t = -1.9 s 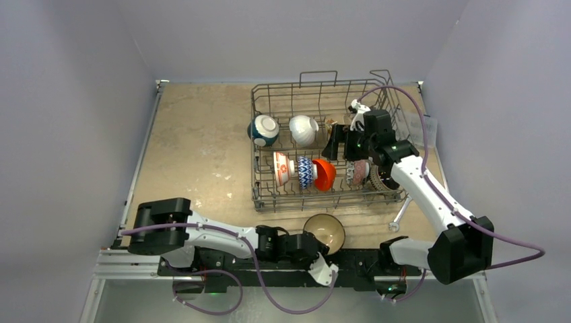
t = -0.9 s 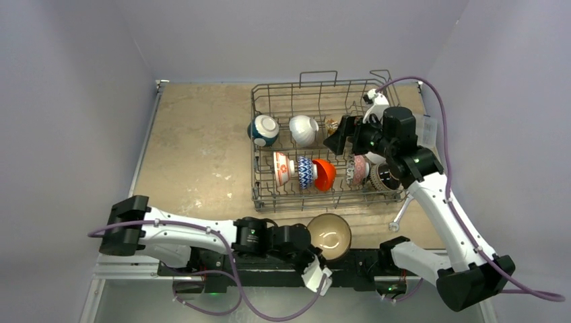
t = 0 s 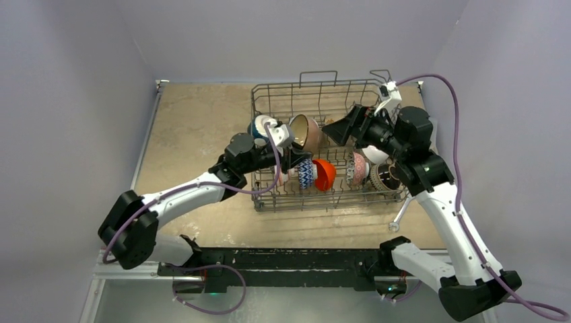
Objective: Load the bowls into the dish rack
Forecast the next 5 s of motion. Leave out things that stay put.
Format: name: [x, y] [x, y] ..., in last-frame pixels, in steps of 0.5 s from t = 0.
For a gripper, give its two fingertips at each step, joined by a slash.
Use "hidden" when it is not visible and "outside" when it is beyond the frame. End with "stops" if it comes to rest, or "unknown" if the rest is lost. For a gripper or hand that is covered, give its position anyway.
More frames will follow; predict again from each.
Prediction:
brown bowl with beige inside: [306, 133] [334, 121] [352, 112] [365, 107] [369, 108] [367, 112] [367, 112] hidden hidden hidden hidden
robot's left gripper: [313, 152]/[314, 154] [339, 133]/[340, 135] [361, 110]/[362, 111] [373, 103]/[374, 103] [376, 107]/[377, 106] [374, 113]/[375, 113] [364, 105]/[369, 101] [369, 108]/[377, 109] [389, 112]/[395, 115] [378, 111]/[388, 115] [377, 114]/[385, 116]
robot's right gripper: [325, 126]/[344, 126] [338, 120]/[360, 124] [359, 107]/[384, 110] [362, 107]/[388, 110] [360, 109]/[386, 111] stops

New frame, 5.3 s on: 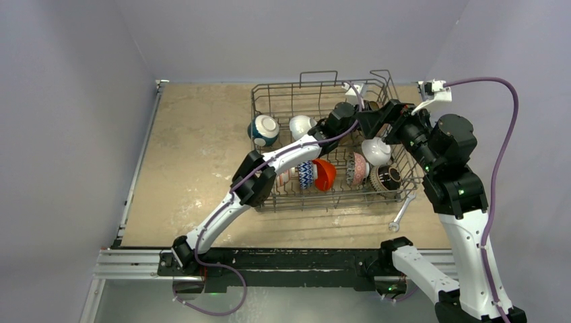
brown bowl with beige inside: [370, 114] [368, 115] [363, 111] [360, 107] [358, 107] [358, 107] [357, 107] [357, 107] [357, 107] [354, 107] [343, 104]
wire dish rack: [331, 145] [331, 145] [331, 145] [331, 145] [331, 145] [331, 145] [331, 145] [331, 145] [331, 144] [326, 142] [311, 138]
teal bowl: [263, 130] [263, 130] [263, 130] [263, 130] [263, 130] [263, 130] [263, 130] [263, 130] [263, 130] [261, 128] [249, 123]
white ribbed bowl: [303, 129] [303, 129] [303, 129] [303, 129] [303, 129] [303, 129] [303, 129] [303, 129] [303, 129] [301, 128] [288, 124]
beige floral bowl: hidden [338, 128] [338, 128] [338, 128] [338, 128] [338, 128] [338, 128] [338, 128] [338, 128] [336, 127] [323, 124]
orange and white patterned bowl: [284, 168] [284, 168] [284, 168] [284, 168] [284, 168] [284, 168] [284, 168] [284, 168] [283, 168] [279, 166] [263, 160]
blue zigzag bowl: [306, 172] [306, 172] [306, 172] [306, 172] [306, 172] [306, 172] [306, 172] [306, 172] [306, 172] [301, 170] [286, 165]
solid orange bowl: [325, 175] [325, 175] [325, 175] [325, 175] [325, 175] [325, 175] [325, 175] [325, 175] [324, 175] [320, 172] [305, 168]
pink patterned bowl: [358, 169] [358, 169] [358, 169] [358, 169] [358, 169] [358, 169] [358, 169] [358, 169] [357, 169] [353, 167] [338, 164]
plain white bowl: [377, 151] [377, 152] [377, 152] [377, 152] [377, 152] [377, 152] [377, 152] [377, 152] [376, 152] [373, 151] [359, 149]
black patterned bowl: [385, 179] [384, 181] [384, 181] [384, 181] [384, 181] [384, 181] [384, 181] [384, 181] [383, 181] [379, 182] [363, 179]
robot's left gripper: [382, 118]/[383, 118] [375, 121]/[376, 121] [364, 117]/[365, 117] [347, 111]/[347, 111] [344, 109]/[353, 107] [293, 76]/[312, 74] [218, 126]/[243, 122] [202, 151]/[227, 145] [192, 167]/[217, 158] [182, 165]/[209, 156] [174, 165]/[201, 156]
robot's right gripper: [359, 112]/[385, 113] [359, 112]/[385, 113] [357, 114]/[383, 114] [356, 114]/[382, 114] [355, 114]/[381, 114] [342, 114]/[366, 113] [339, 105]/[362, 107] [409, 104]/[429, 121] [422, 136]/[435, 158] [416, 151]/[432, 171] [378, 145]/[400, 153]

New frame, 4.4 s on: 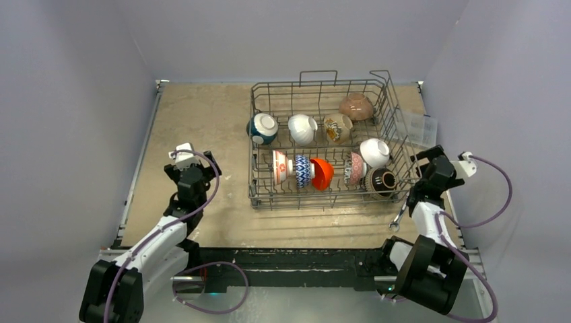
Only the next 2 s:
brown bowl with beige inside: [356, 107] [345, 104] [334, 101] stops
wire dish rack: [328, 143] [313, 138] [298, 134] stops
teal bowl: [262, 128] [250, 124] [238, 119] stops
white ribbed bowl: [302, 128] [290, 124] [278, 121] stops
beige floral bowl: [337, 128] [325, 124] [312, 121] stops
orange and white patterned bowl: [281, 167] [266, 161] [250, 155] stops
blue zigzag bowl: [303, 170] [288, 166] [273, 161] stops
solid orange bowl: [322, 173] [307, 169] [292, 164] stops
pink patterned bowl: [355, 168] [340, 164] [326, 161] stops
plain white bowl: [375, 152] [361, 149] [346, 146] stops
black patterned bowl: [381, 182] [365, 179] [349, 177] stops
robot's left gripper: [184, 166]/[210, 157] [175, 166]/[202, 157] [180, 162]/[206, 157] [186, 159]/[211, 156] [187, 151]/[212, 149]
robot's right gripper: [421, 152]/[436, 173] [384, 146]/[406, 156] [376, 146]/[401, 150] [374, 141]/[399, 143] [372, 141]/[397, 143]

